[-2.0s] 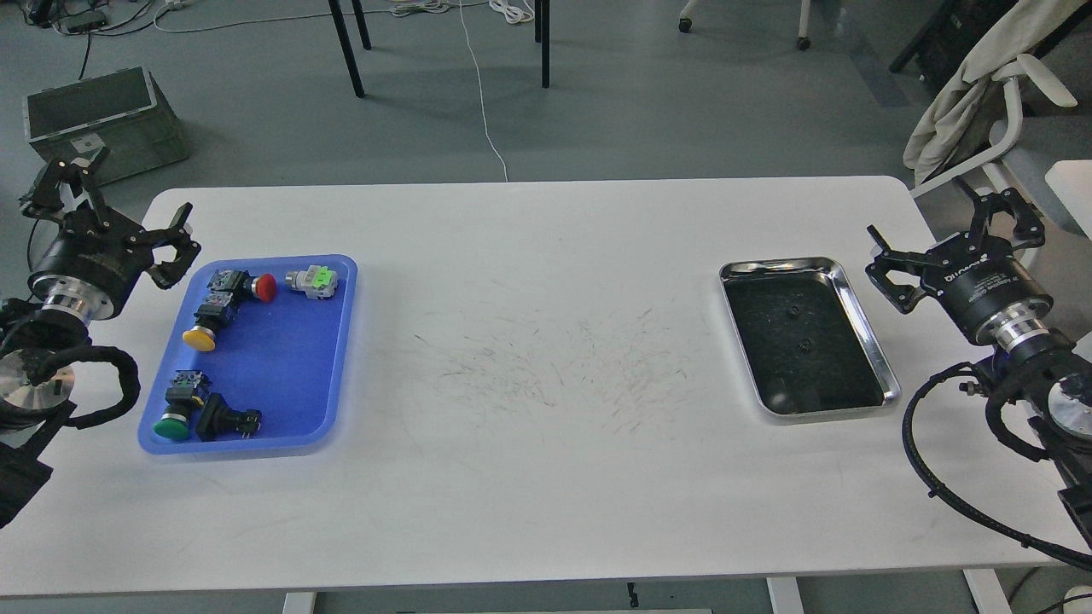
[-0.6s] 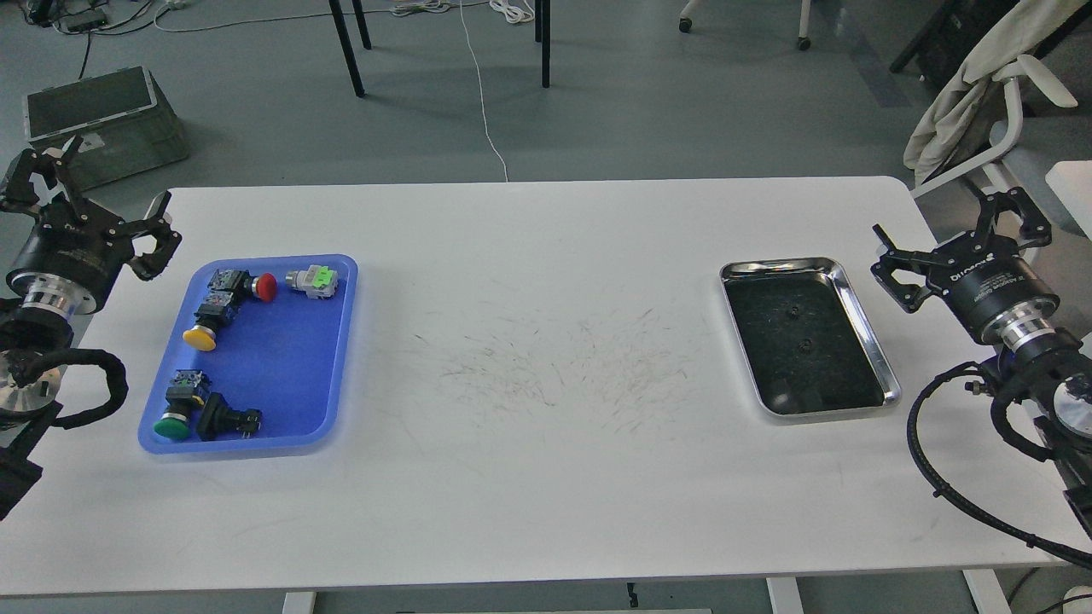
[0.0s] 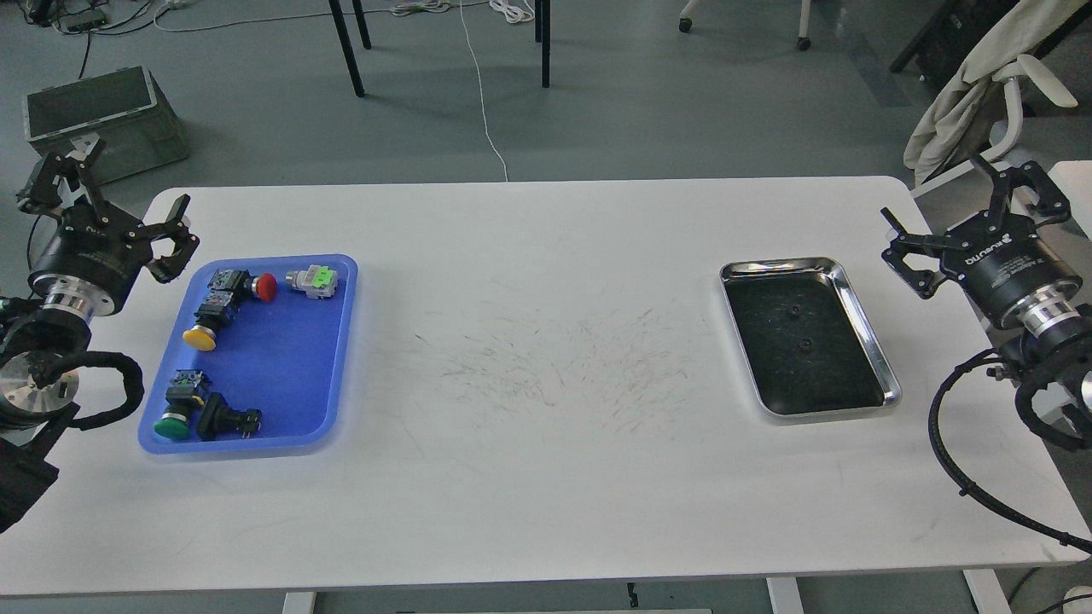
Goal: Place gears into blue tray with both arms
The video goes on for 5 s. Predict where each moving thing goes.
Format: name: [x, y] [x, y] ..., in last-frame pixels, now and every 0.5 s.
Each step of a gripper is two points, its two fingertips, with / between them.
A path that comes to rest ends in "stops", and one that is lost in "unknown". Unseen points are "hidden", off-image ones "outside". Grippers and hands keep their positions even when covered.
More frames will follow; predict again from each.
small black gear: [775, 316] [775, 316] [775, 316] [775, 316] [775, 316] [775, 316] [775, 316] [775, 316] [771, 316] [768, 199] [550, 194]
robot's right gripper: [975, 158]/[893, 209] [987, 134]/[937, 213] [894, 256]/[949, 287] [838, 286]/[899, 305] [792, 302]/[849, 315] [786, 309]/[832, 313] [781, 298]/[822, 301] [769, 308]/[804, 309] [786, 315]/[786, 315] [785, 208]/[785, 208] [542, 202]/[543, 202]

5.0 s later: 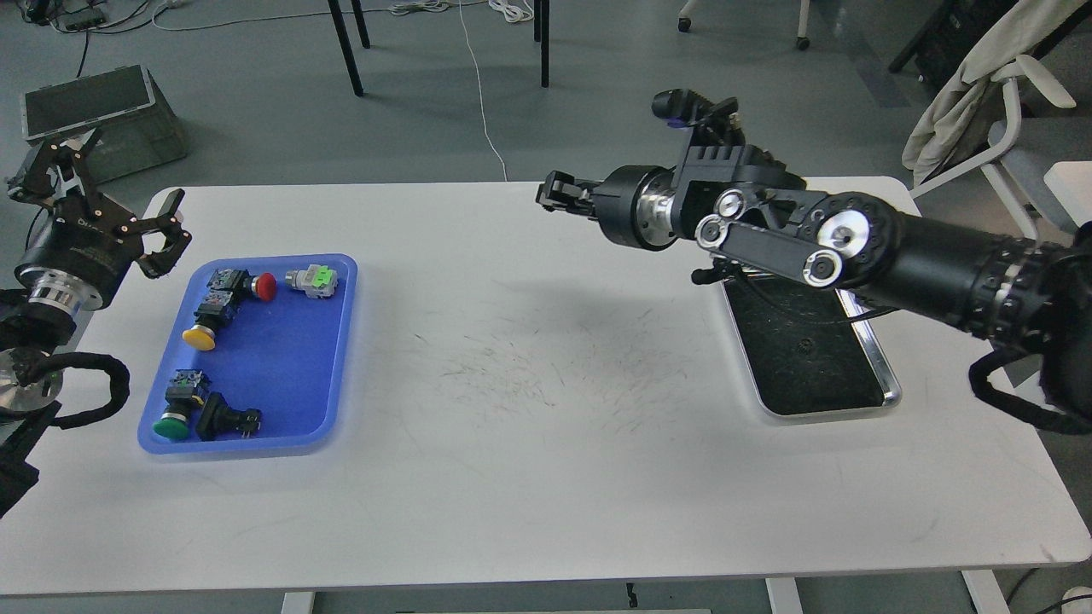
small black gear: [544, 194] [514, 249] [497, 336] [504, 355] [512, 368] stops
robot's left gripper: [101, 136]/[177, 189] [75, 127]/[155, 181] [71, 129]/[152, 183] [60, 128]/[141, 183] [45, 125]/[127, 182] [52, 83]/[121, 156] [243, 146]/[241, 209] [461, 338]/[411, 308] [527, 381]/[480, 344] [533, 377]/[497, 353] [515, 376]/[506, 371]
robot's right gripper: [536, 205]/[537, 206] [522, 250]/[522, 250] [503, 336]/[504, 336] [501, 367]/[524, 372] [486, 294]/[536, 318] [522, 128]/[543, 192] [824, 84]/[774, 155] [931, 171]/[864, 226] [931, 180]/[865, 233] stops

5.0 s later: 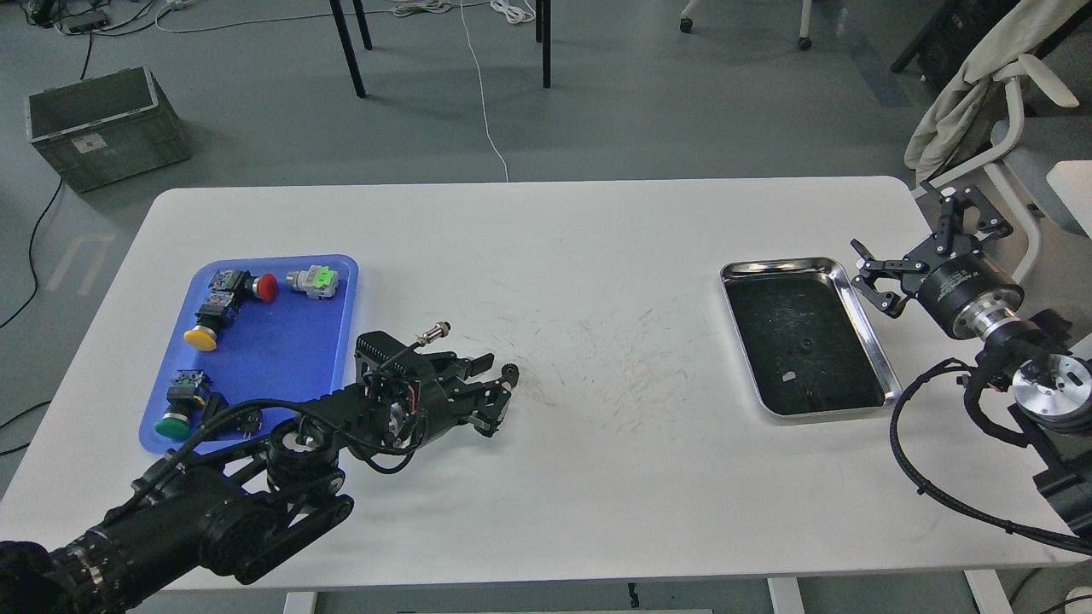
small black gear: [510, 372] [514, 367] [449, 290] [259, 300] [254, 337] [268, 346] stops
robot's left gripper: [515, 376]/[508, 372] [519, 368]/[515, 365] [430, 283]/[426, 280] [261, 298]/[256, 296] [261, 336]/[255, 335] [297, 339]/[239, 330] [263, 111]/[208, 130] [241, 5]/[277, 84] [291, 79]/[330, 149] [285, 87]/[323, 157] [288, 89]/[326, 158]
robot's right gripper: [928, 187]/[863, 240] [925, 191]/[861, 244] [925, 187]/[861, 240] [927, 181]/[862, 235] [922, 186]/[859, 240] [922, 187]/[858, 240] [922, 164]/[857, 220] [935, 57]/[870, 139] [874, 198]/[919, 235] [853, 320]/[916, 327] [811, 334]/[869, 337]

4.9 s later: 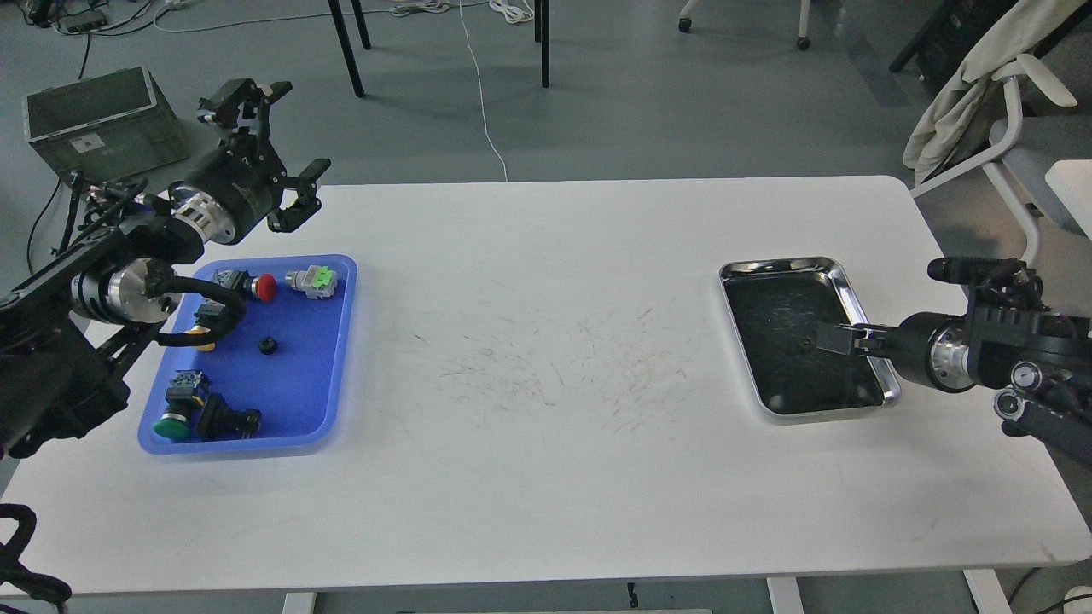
small black gear: [804, 345] [804, 345] [802, 345] [714, 253] [577, 218] [526, 340] [500, 371] [488, 372] [508, 354] [524, 341] [524, 341]
robot's left gripper: [288, 89]/[326, 158] [287, 88]/[325, 157] [288, 88]/[326, 157] [281, 87]/[319, 156] [277, 82]/[317, 152] [268, 79]/[308, 149] [251, 74]/[293, 145] [253, 77]/[294, 148] [251, 76]/[291, 147] [257, 65]/[291, 138] [420, 98]/[386, 140]
robot's right gripper: [822, 332]/[881, 335] [793, 346]/[829, 345] [812, 346]/[813, 346] [767, 209]/[768, 209] [521, 249]/[522, 249] [512, 352]/[515, 352] [506, 363]/[510, 363] [468, 378]/[521, 383] [476, 243]/[525, 271] [617, 100]/[619, 168] [938, 118]/[872, 175]

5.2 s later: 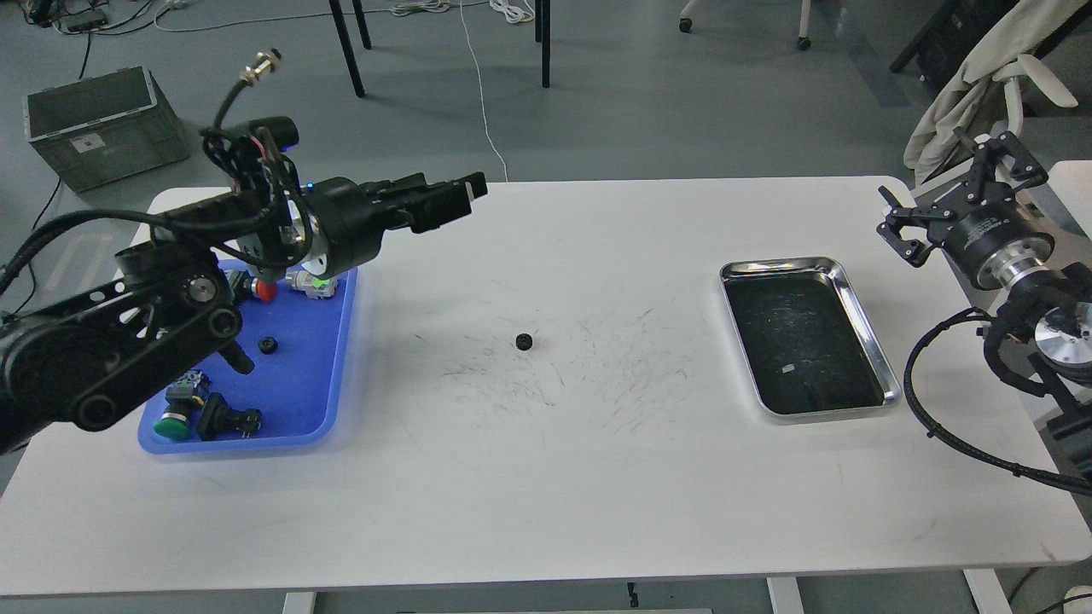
small black gear: [524, 341] hidden hidden [524, 341] [524, 341] [386, 203] [278, 335] [287, 377] stops
robot's left gripper: [489, 187]/[433, 185] [558, 318]/[507, 279] [574, 352]/[525, 316] [552, 352]/[527, 334] [529, 341]/[526, 339] [385, 197]/[381, 194] [285, 340]/[281, 339] [304, 370]/[274, 363] [297, 296]/[233, 285] [169, 53]/[171, 125] [233, 107]/[282, 169]
robot's right gripper: [962, 135]/[892, 188] [943, 156]/[875, 208] [938, 178]/[870, 229] [939, 180]/[872, 230] [938, 179]/[871, 230] [940, 169]/[872, 222] [939, 170]/[871, 222] [939, 173]/[873, 226] [939, 168]/[872, 221] [937, 112]/[864, 172] [940, 95]/[862, 153]

